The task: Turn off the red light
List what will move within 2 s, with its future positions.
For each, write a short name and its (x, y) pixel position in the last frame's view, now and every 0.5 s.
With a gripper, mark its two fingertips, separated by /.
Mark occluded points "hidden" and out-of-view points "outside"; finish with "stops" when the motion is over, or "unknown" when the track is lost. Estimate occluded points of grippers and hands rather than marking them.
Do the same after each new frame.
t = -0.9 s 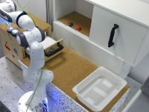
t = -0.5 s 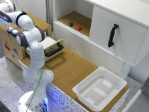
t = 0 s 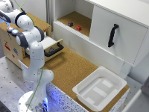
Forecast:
gripper: (8, 23)/(8, 23) (10, 24)/(10, 24) (9, 24)/(9, 24) (7, 18)/(7, 18) (9, 15)/(3, 19)

